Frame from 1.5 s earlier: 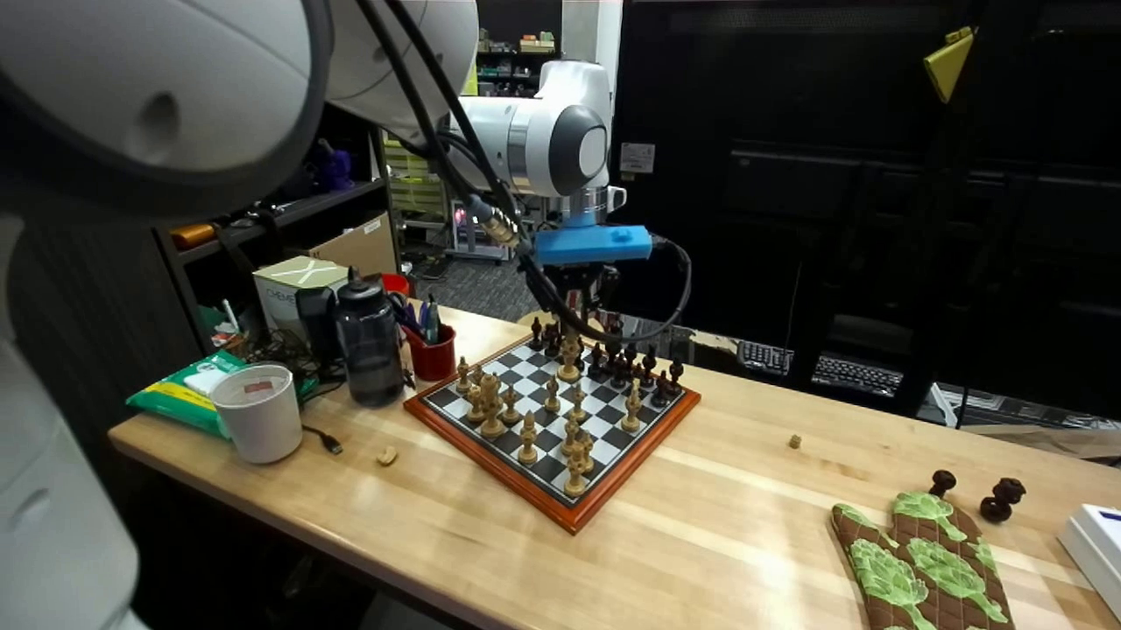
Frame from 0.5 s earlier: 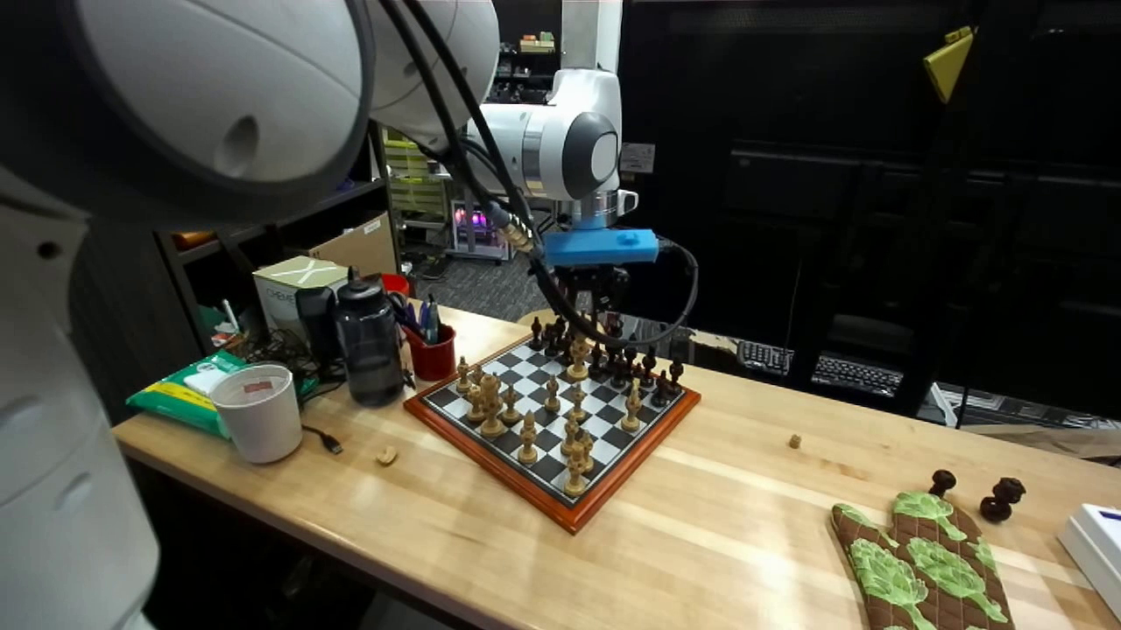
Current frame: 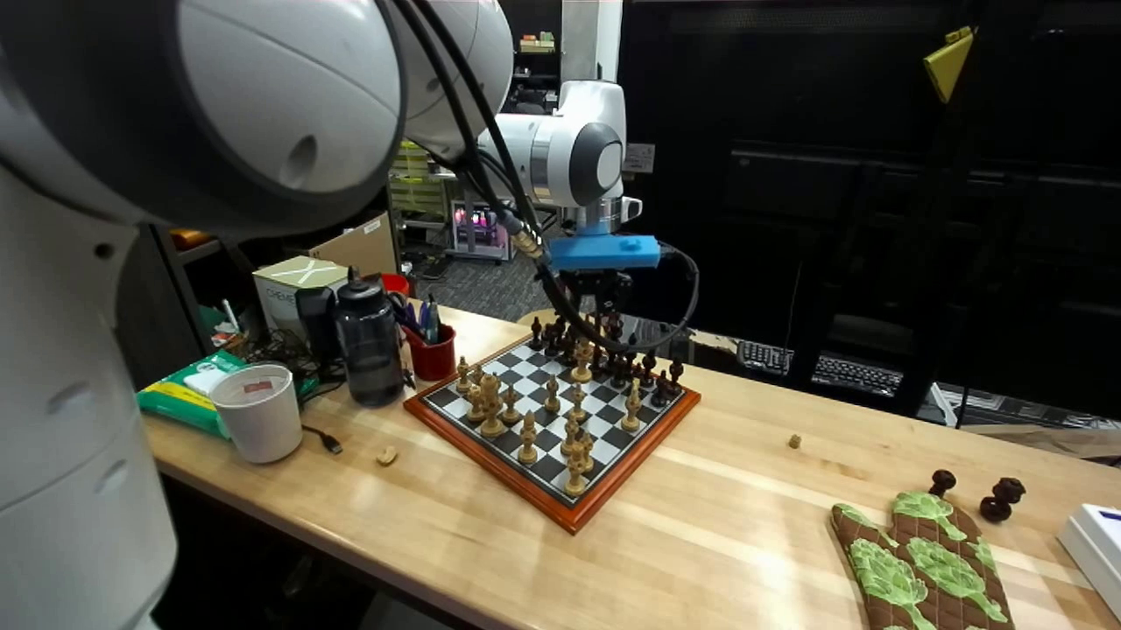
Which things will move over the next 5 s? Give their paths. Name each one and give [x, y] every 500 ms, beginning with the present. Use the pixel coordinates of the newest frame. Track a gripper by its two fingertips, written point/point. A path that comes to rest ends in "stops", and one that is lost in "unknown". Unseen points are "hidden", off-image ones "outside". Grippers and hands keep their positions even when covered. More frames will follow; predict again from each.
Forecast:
tall light wooden chess piece: [582, 355] [586, 360] [591, 364] [594, 369] [594, 374] stops
gripper: [595, 335]/[578, 336] [601, 335]/[584, 336] [608, 344]/[590, 344] [608, 353]/[590, 353] [607, 358]/[590, 358] [615, 359]/[584, 359] [625, 353]/[572, 352] [611, 345]/[557, 345] [586, 354]/[530, 355] [563, 368]/[505, 371] [554, 377]/[495, 380]

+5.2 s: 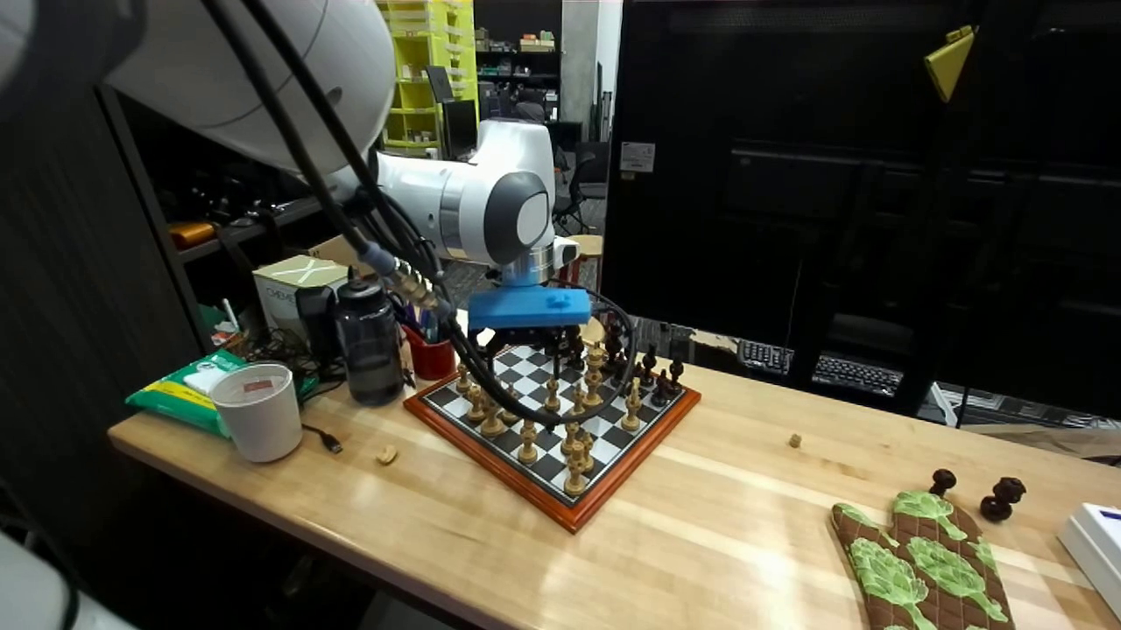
tall light wooden chess piece: [492, 408] [492, 408] [492, 408] [492, 408] [492, 408] [492, 408] [492, 408] [493, 407] [494, 399] [495, 388] [496, 375]
gripper: [554, 377]/[495, 380] [554, 380]/[496, 383] [556, 374]/[498, 381] [537, 369]/[484, 385] [528, 368]/[479, 388] [517, 377]/[471, 398] [512, 386]/[474, 403] [502, 394]/[487, 401] [501, 394]/[486, 402] [502, 380]/[487, 387] [503, 363]/[487, 370]

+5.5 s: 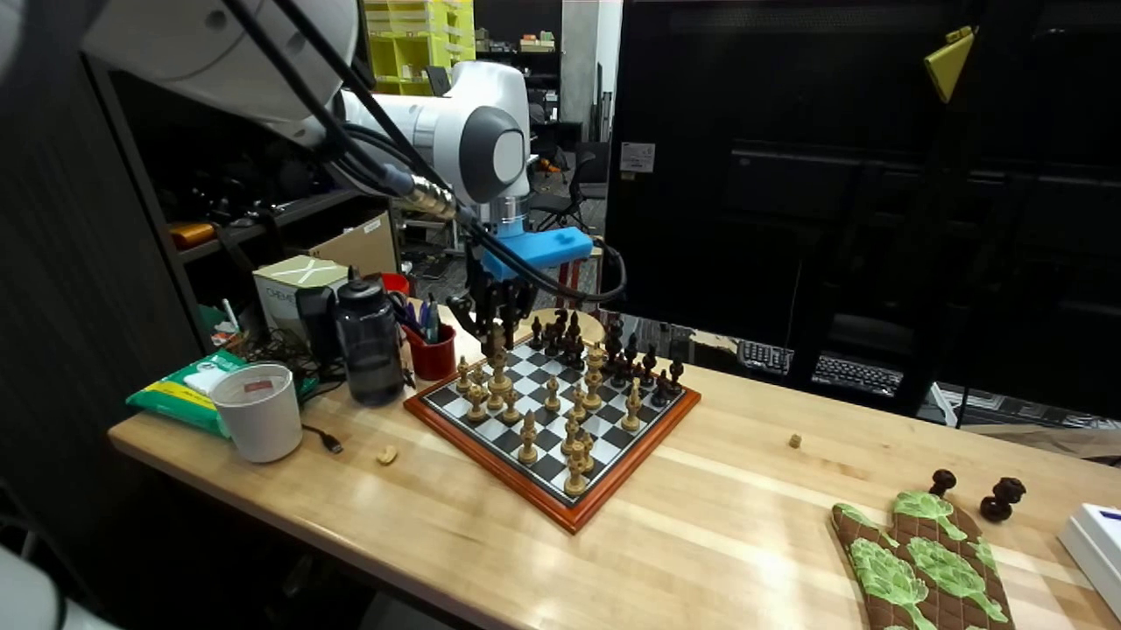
tall light wooden chess piece: [499, 362] [512, 348] [518, 343] [524, 333] [529, 326] [535, 326] [547, 332] [551, 341] [552, 349] [553, 356] [553, 363]
gripper: [506, 350]/[489, 356] [519, 333]/[503, 339] [526, 332]/[510, 338] [531, 322]/[515, 328] [534, 316]/[519, 322] [540, 315]/[526, 321] [553, 322]/[539, 328] [557, 331]/[544, 337] [559, 340]/[546, 345] stops

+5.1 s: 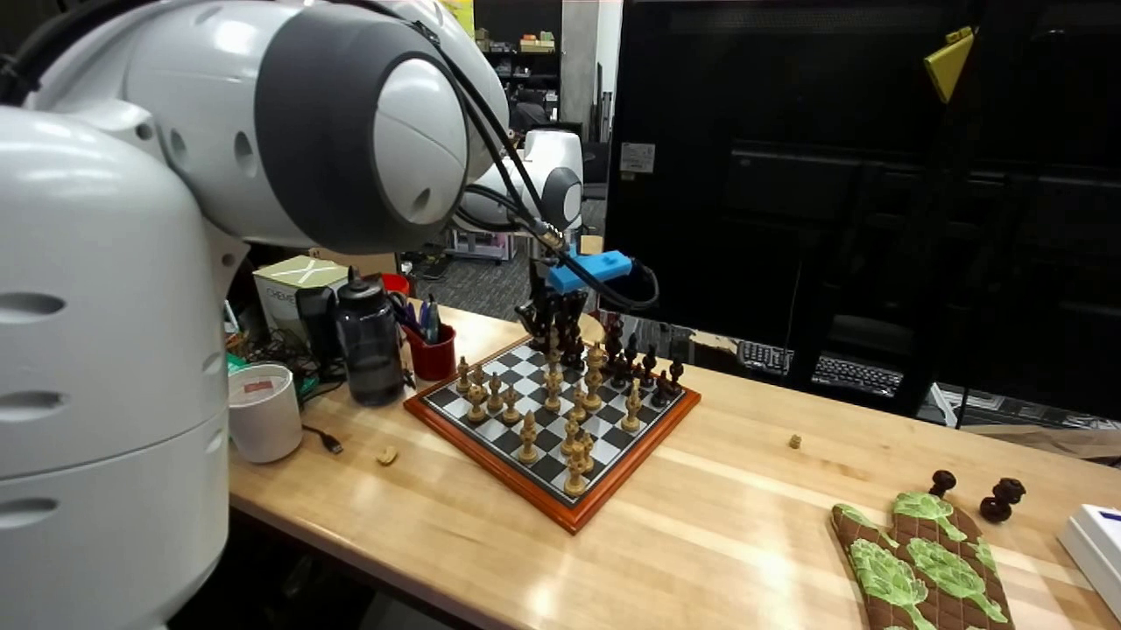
gripper: [559, 347]/[546, 352] [564, 348]/[543, 356] [576, 339]/[538, 355] [570, 323]/[532, 340] [556, 308]/[517, 328] [538, 307]/[499, 331] [531, 322]/[491, 348] [527, 341]/[486, 368] [521, 358]/[479, 385] stops

